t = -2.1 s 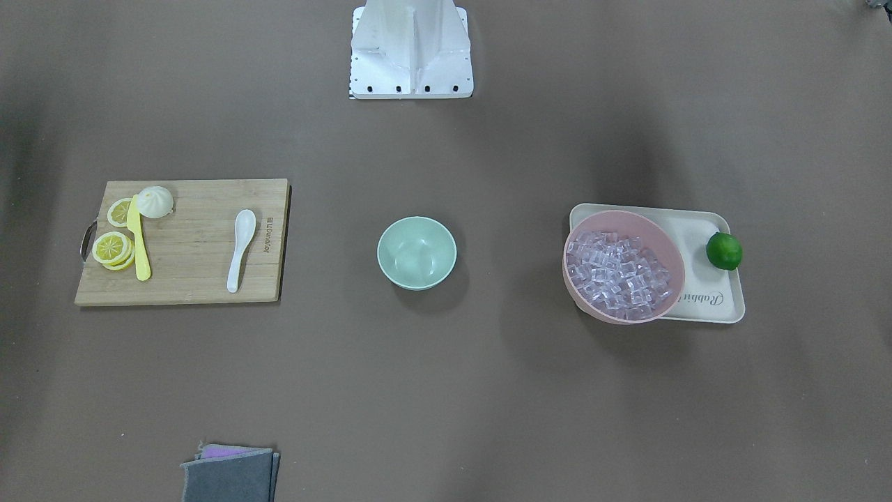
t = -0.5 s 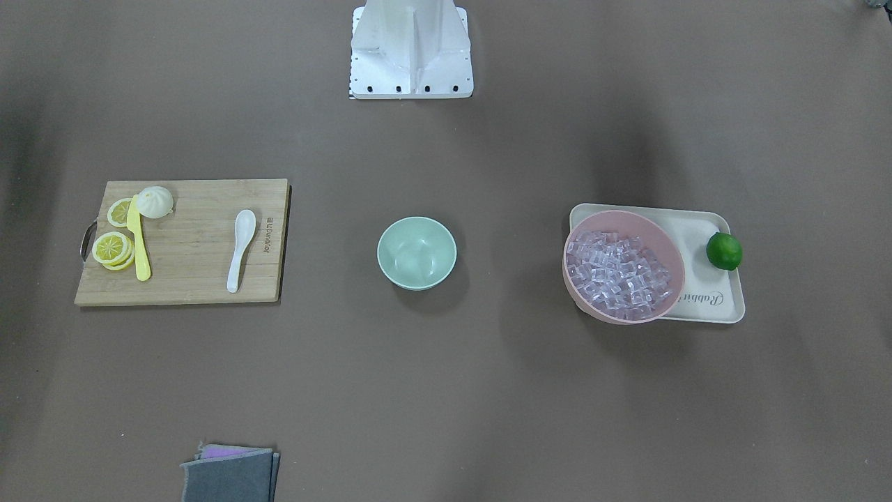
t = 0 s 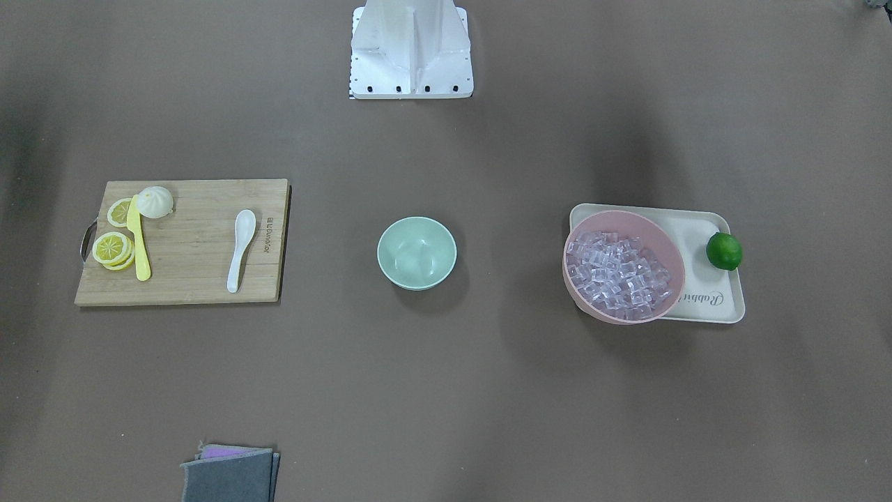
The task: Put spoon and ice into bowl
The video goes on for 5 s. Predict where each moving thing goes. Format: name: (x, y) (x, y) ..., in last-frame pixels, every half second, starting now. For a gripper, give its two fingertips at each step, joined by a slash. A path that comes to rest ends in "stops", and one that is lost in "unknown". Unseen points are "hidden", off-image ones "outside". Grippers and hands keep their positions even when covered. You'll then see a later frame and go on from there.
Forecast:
robot's left gripper: outside outside outside outside outside outside outside outside/(844, 223) (840, 243)/(787, 226) (759, 251)/(707, 235) (670, 255)/(620, 239)
robot's right gripper: outside outside outside outside outside outside outside outside outside (59, 247)/(4, 255) (144, 251)/(90, 258)

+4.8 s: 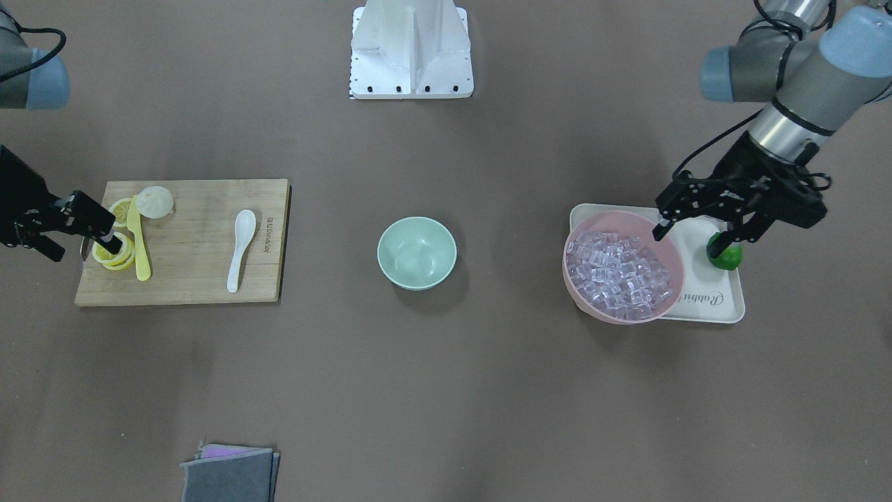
robot's left gripper: (708, 256)/(656, 240) (635, 252)/(587, 237) (619, 255)/(586, 245) (621, 260)/(588, 251) (622, 265)/(589, 257) (621, 271)/(589, 263) (619, 277)/(590, 270) (618, 277)/(590, 270) (617, 277)/(589, 270) stops
robot's right gripper: (116, 250)/(63, 257) (170, 252)/(117, 259) (177, 253)/(124, 259) stops

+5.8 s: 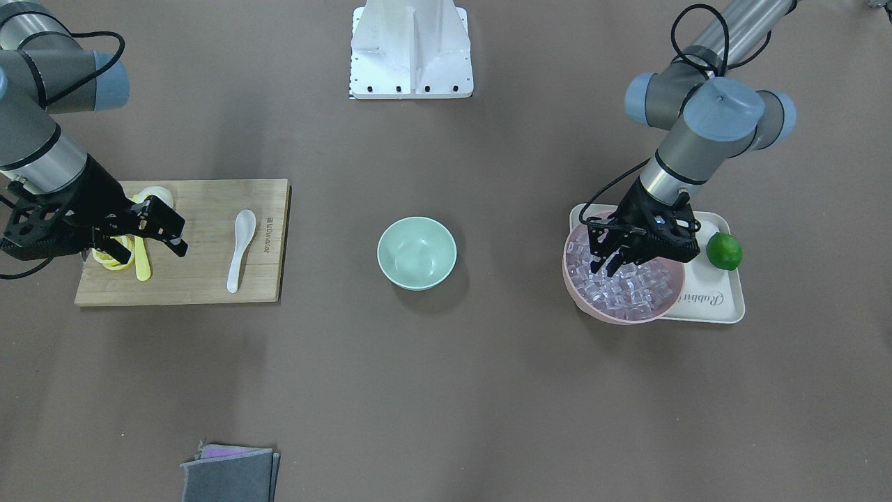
white ceramic spoon: (241, 248) (241, 248) (241, 248) (241, 248) (242, 250) (242, 252) (241, 252) (244, 252) (247, 252) (249, 252) (287, 249)
clear ice cube: (604, 273) (611, 267) (614, 262) (575, 258) (552, 256) (551, 255) (552, 258) (521, 254) (488, 251) (456, 247) (446, 251)
robot's left gripper: (604, 274)/(592, 271) (627, 269)/(615, 266) (612, 264)/(599, 260) (578, 262)/(564, 258) (560, 256)/(547, 252) (561, 257)/(547, 253) (561, 258)/(547, 254) (560, 258)/(547, 254) (546, 255)/(532, 251) (465, 248)/(452, 244) (425, 250)/(412, 247)
robot's right gripper: (183, 253)/(130, 260) (184, 253)/(131, 260) (213, 250)/(161, 257) (246, 250)/(196, 256) (260, 259)/(215, 263) (264, 256)/(219, 260) (257, 262)/(226, 264) (246, 265)/(237, 265) (234, 264)/(225, 265) (255, 264)/(245, 265) (290, 260)/(280, 261)

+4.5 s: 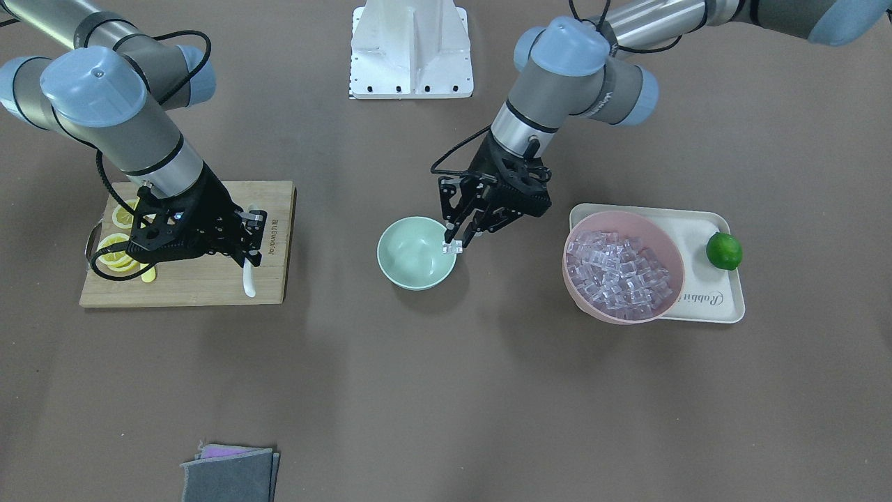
white ceramic spoon: (249, 252) (289, 249) (328, 245) (366, 255) (404, 269) (420, 271) (423, 265) stops
clear ice cube: (454, 247) (445, 251) (437, 256) hidden hidden hidden (429, 262) stops
robot's left gripper: (461, 248)/(448, 244) (424, 250)/(411, 247) (427, 241)/(403, 236) (490, 233)/(440, 218) (585, 244)/(533, 224) (623, 250)/(569, 228) (642, 253)/(587, 233) (709, 264)/(650, 244) (884, 265)/(813, 247) outside outside
robot's right gripper: (256, 264)/(247, 265) (292, 259)/(283, 260) (334, 255)/(324, 256) (381, 267)/(371, 268) (418, 282)/(408, 283) (431, 292)/(421, 293) (446, 269)/(408, 273) (362, 209)/(302, 219) (188, 215)/(118, 220) (16, 244)/outside outside

